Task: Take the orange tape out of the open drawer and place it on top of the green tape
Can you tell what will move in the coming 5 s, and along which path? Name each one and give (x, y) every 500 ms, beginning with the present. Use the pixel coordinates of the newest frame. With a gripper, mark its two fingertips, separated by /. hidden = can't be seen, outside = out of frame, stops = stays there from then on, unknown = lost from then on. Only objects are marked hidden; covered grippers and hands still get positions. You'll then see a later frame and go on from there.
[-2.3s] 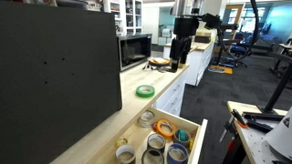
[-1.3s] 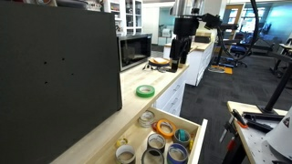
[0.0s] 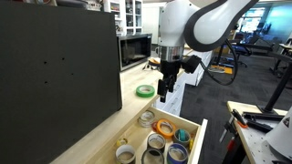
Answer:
gripper: (170, 92)/(163, 101) (171, 94)/(164, 103) (173, 105)/(167, 116) (171, 113)/(166, 125) (168, 117)/(164, 129) (166, 118)/(160, 128) (167, 118)/(161, 128) (166, 119)/(158, 128) (165, 123)/(155, 132) (163, 122)/(153, 130) (162, 121)/(152, 128)

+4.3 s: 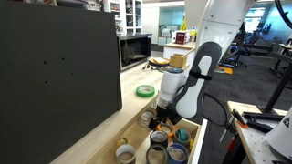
orange tape roll: (166, 128) (165, 128) (165, 128) (165, 128) (165, 128) (165, 128) (165, 128) (167, 127) (169, 125) (170, 118) (172, 107)
dark grey tape roll: (157, 155) (157, 157) (156, 159) stops
gripper: (163, 123)/(154, 131) (163, 122)/(152, 129) (162, 119)/(151, 126) (163, 119)/(152, 126) (164, 121)/(154, 128) (165, 125)/(155, 131) (162, 129)/(157, 132) (159, 132)/(157, 133) (163, 131)/(161, 133) (167, 126)/(166, 128) (171, 115)/(170, 118)

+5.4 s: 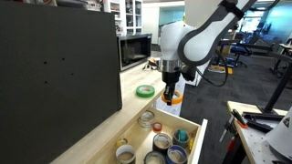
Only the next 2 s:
orange tape roll: (172, 97) (161, 85) (150, 81) (147, 85) (146, 87)
gripper: (170, 102)/(169, 104) (158, 90)/(157, 91) (148, 85)/(147, 87) (145, 88)/(144, 90) (144, 84)/(142, 90)

